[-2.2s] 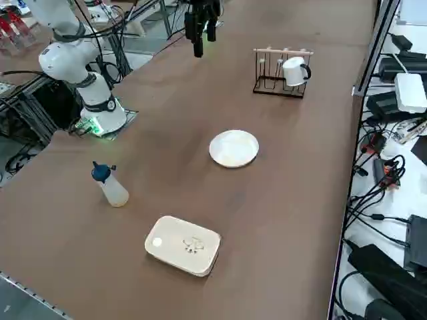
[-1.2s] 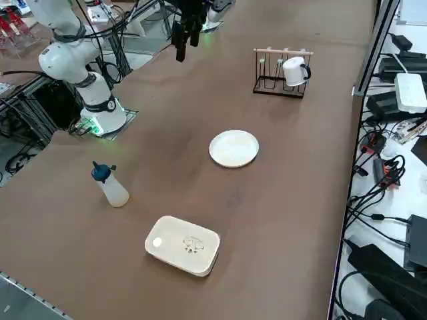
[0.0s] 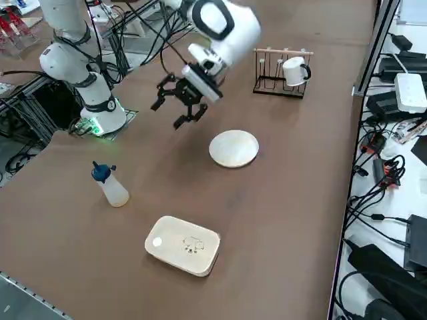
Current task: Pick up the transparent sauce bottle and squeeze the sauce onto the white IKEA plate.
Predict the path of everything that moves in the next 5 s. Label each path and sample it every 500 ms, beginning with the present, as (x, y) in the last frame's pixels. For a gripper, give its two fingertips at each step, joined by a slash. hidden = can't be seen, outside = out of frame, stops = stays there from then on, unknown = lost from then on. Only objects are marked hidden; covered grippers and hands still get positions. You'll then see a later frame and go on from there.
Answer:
transparent sauce bottle with blue cap: (111, 187) (111, 187) (111, 187) (111, 187) (111, 187) (111, 187) (110, 187) (115, 184) (119, 181) (158, 161) (197, 141)
gripper: (153, 109)/(175, 128) (133, 127)/(148, 150) (127, 148)/(134, 168) (125, 160)/(132, 178) (119, 166)/(125, 185) (107, 173)/(112, 193) (100, 176)/(105, 195) (99, 181)/(102, 193) (109, 177)/(113, 187) (142, 156)/(149, 164) (189, 143)/(199, 150)

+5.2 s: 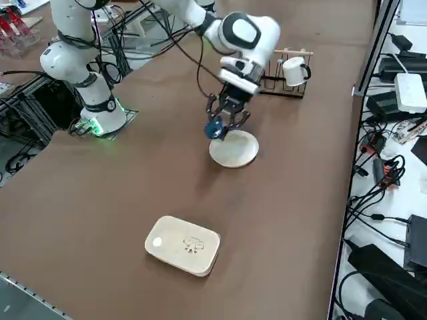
transparent sauce bottle with blue cap: (217, 131) (246, 115) (245, 110) (243, 107) (240, 107) (238, 107) (238, 108) (238, 110) (239, 111) (233, 115) (226, 119)
gripper: (209, 134)/(220, 139) (237, 121)/(248, 124) (240, 113)/(250, 114) (235, 110)/(245, 111) (232, 110)/(241, 110) (232, 111)/(241, 111) (232, 113)/(242, 113) (237, 114)/(248, 113) (234, 115)/(245, 114) (225, 119)/(236, 119) (219, 121)/(230, 120)

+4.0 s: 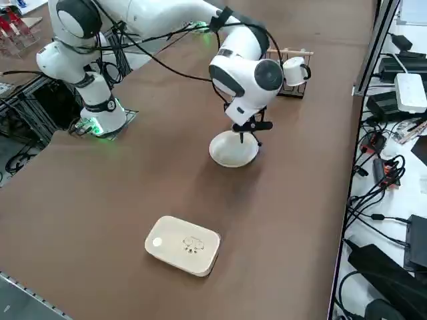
transparent sauce bottle with blue cap: (239, 111) (233, 115) (226, 119) (224, 113) (223, 105) (231, 104) (238, 104) (239, 110) stops
gripper: (234, 115)/(245, 114) (225, 119)/(236, 119) (219, 121)/(230, 120) (212, 112)/(223, 112) (214, 105)/(225, 105) (222, 102)/(232, 101) (232, 102)/(242, 102) (236, 108)/(247, 107) (234, 118)/(245, 118) (231, 120)/(242, 120) (231, 120)/(241, 121)

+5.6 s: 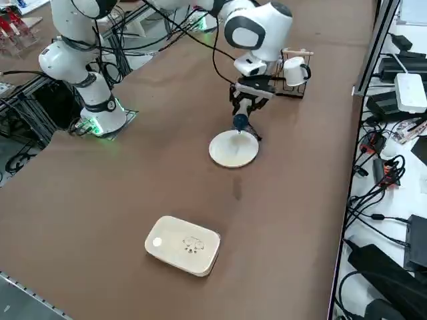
transparent sauce bottle with blue cap: (242, 109) (240, 103) (235, 102) (227, 102) (207, 110) (173, 135) (139, 157) (105, 179) (101, 182) (97, 185) (96, 188)
gripper: (235, 115)/(245, 118) (232, 108)/(242, 112) (227, 106)/(237, 110) (219, 104)/(229, 110) (200, 110)/(209, 117) (165, 135)/(172, 143) (128, 155)/(134, 162) (95, 175)/(99, 183) (83, 184)/(87, 193) (83, 184)/(87, 192) (86, 186)/(90, 194)

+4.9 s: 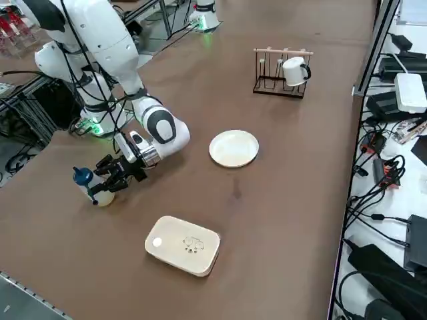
transparent sauce bottle with blue cap: (94, 187) (102, 190) (106, 191) stops
gripper: (84, 184)/(88, 193) (94, 189)/(98, 196) (95, 189)/(100, 197) (97, 186)/(104, 196) (100, 181)/(112, 198) (103, 180)/(116, 197) (109, 173)/(122, 190) (124, 161)/(137, 176) (158, 141)/(172, 155) (177, 124)/(195, 140) (190, 112)/(211, 127)

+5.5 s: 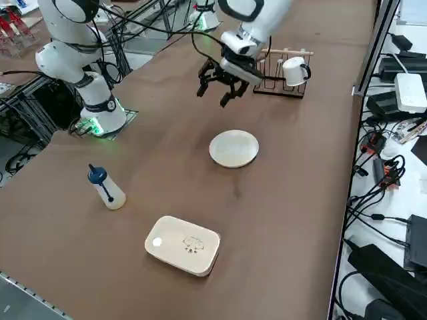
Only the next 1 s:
gripper: (199, 95)/(222, 106) (198, 75)/(222, 75) (194, 61)/(216, 50)

